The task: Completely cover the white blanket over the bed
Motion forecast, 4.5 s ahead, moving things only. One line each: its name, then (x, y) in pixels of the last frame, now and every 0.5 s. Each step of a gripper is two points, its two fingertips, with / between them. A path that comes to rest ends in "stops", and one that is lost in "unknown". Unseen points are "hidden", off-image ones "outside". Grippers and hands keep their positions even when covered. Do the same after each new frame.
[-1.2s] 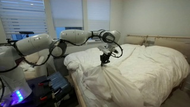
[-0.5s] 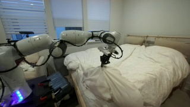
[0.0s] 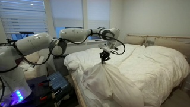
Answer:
white blanket: (130, 73) (130, 73) (130, 73) (130, 73) (129, 73) (128, 74) (126, 75) (125, 76) stops
gripper: (102, 64)/(102, 63) (100, 58)/(100, 58) (97, 55)/(97, 55) (98, 56)/(98, 56) (99, 58)/(99, 58) (102, 57)/(97, 54) (107, 48)/(96, 43) (104, 43)/(94, 39) (102, 41)/(93, 38) (102, 41)/(93, 38)

